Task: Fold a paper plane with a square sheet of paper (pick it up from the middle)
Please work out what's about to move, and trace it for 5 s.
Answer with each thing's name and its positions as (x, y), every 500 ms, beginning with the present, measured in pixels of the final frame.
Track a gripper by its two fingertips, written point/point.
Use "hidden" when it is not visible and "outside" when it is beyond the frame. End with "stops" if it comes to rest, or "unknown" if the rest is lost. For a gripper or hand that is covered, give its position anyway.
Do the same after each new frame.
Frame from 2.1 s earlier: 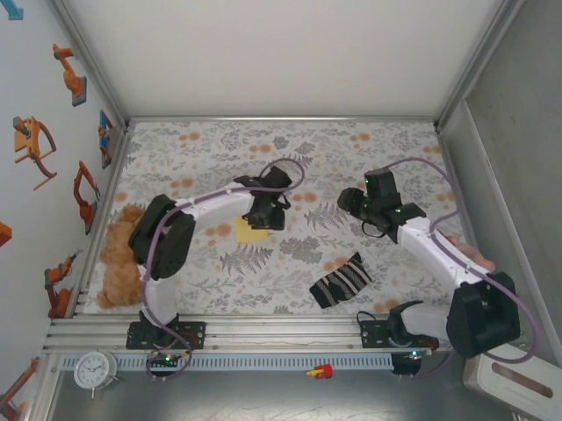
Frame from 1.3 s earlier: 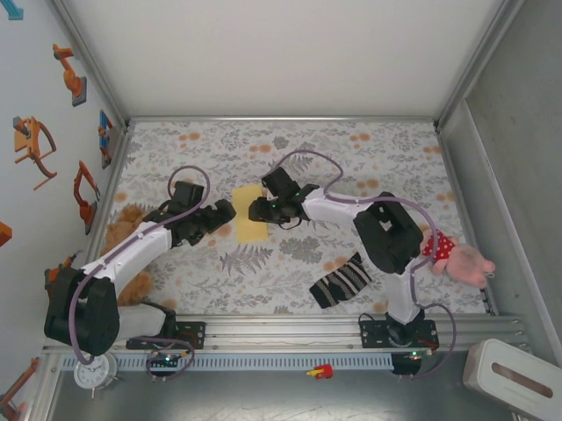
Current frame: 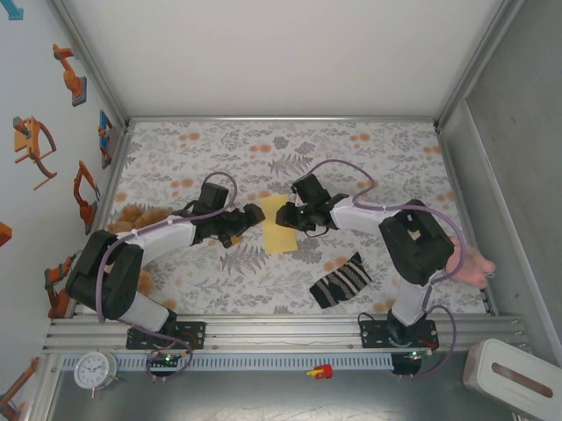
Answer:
robot's left gripper: (243, 235)/(263, 220) (256, 239)/(267, 230) (262, 244)/(269, 239) (267, 243)/(274, 237) (269, 232)/(275, 227) (269, 229)/(272, 226) stops
robot's right gripper: (278, 220)/(286, 223) (282, 224)/(289, 226) (282, 224)/(289, 226) (282, 224)/(289, 226) (282, 223)/(289, 226) (282, 223)/(289, 226) (284, 220)/(296, 223) (287, 225)/(303, 220) (268, 250)/(279, 237) (270, 242)/(277, 235) (272, 241)/(273, 240)

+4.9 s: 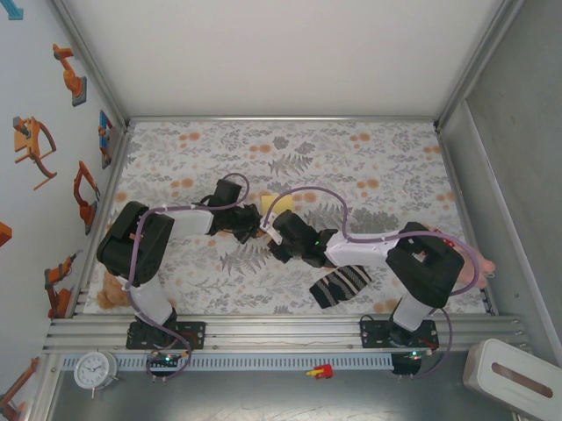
robot's left gripper: (269, 229)/(269, 229) (253, 224)/(258, 218) (261, 215)/(265, 212) (267, 220)/(270, 219) stops
robot's right gripper: (271, 242)/(274, 239) (271, 243)/(271, 243) (268, 249)/(268, 248) (268, 246)/(268, 246) (277, 240)/(278, 240) (279, 240)/(279, 240) stops

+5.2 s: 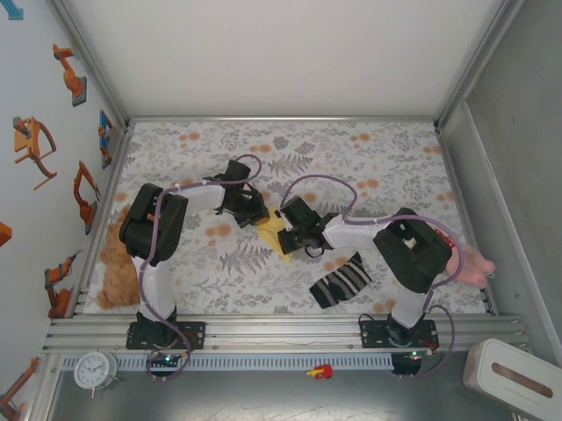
robot's left gripper: (267, 220)/(269, 219) (261, 217)/(265, 214) (273, 230)/(274, 229) (273, 236)/(274, 235) (271, 238)/(272, 237) stops
robot's right gripper: (283, 240)/(283, 240) (283, 240)/(283, 240) (283, 240)/(283, 240) (282, 240)/(283, 240) (282, 240)/(282, 239) (282, 239)/(282, 239) (282, 239)/(282, 239) (282, 238)/(284, 238) (281, 233)/(283, 233) (273, 248)/(273, 248) (274, 250)/(274, 250)

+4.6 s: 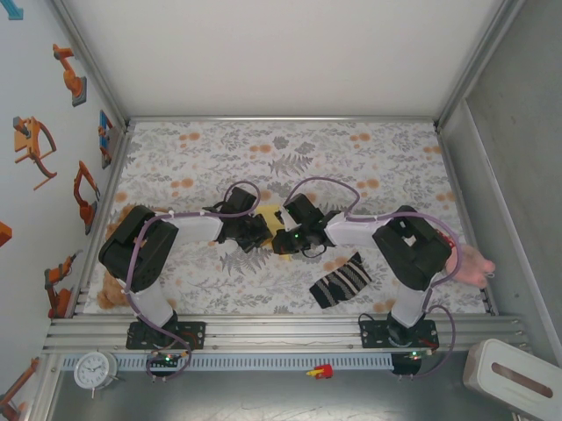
robot's right gripper: (273, 249)/(273, 249) (275, 250)/(275, 250) (276, 250)/(276, 250) (285, 257)/(285, 257) (289, 258)/(289, 258) (278, 251)/(278, 251) stops

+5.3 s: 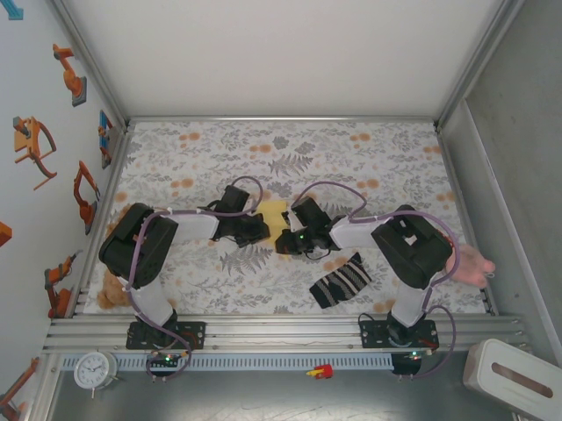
yellow sheet of paper: (274, 224) (273, 224) (274, 224) (274, 225) (274, 225) (274, 225) (274, 225) (275, 225) (273, 224) (266, 221) (259, 218)
robot's left gripper: (269, 236)/(269, 235) (257, 226)/(259, 226) (246, 215)/(250, 212) (249, 227)/(260, 219) (257, 234)/(265, 228) (262, 234)/(268, 229) (269, 228)/(274, 223) (273, 228)/(276, 226) (268, 229)/(269, 229) (253, 217)/(253, 217) (252, 219)/(253, 218)
robot's right gripper: (277, 250)/(277, 250) (278, 250)/(278, 250) (276, 245)/(276, 245) (276, 230)/(282, 231) (280, 235)/(283, 236) (281, 236)/(284, 237) (283, 235)/(285, 236) (283, 235)/(286, 236) (288, 229)/(294, 230) (279, 228)/(288, 225) (266, 238)/(273, 233)

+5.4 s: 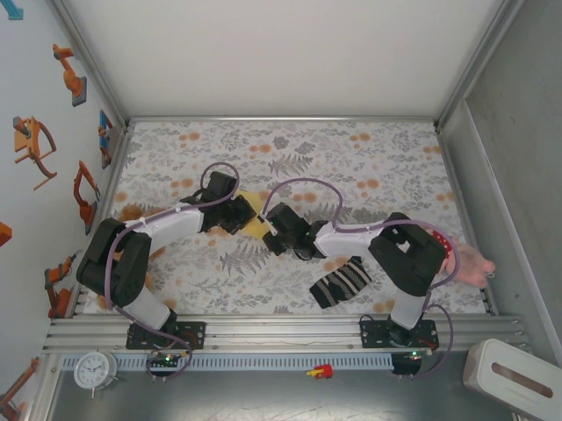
yellow sheet of paper: (253, 216) (253, 216) (254, 216) (254, 217) (258, 221) (264, 225) (268, 226) stops
robot's left gripper: (252, 218)/(254, 216) (248, 215)/(251, 213) (251, 217)/(252, 216) (251, 217)/(252, 215) (229, 210)/(237, 202) (234, 234)/(242, 226) (259, 232)/(266, 227) (262, 236)/(270, 230) (265, 229)/(275, 223) stops
robot's right gripper: (267, 238)/(272, 235) (270, 237)/(273, 235) (266, 235)/(271, 231) (267, 235)/(270, 233) (271, 239)/(271, 238) (278, 244)/(278, 244) (279, 241)/(280, 241) stops

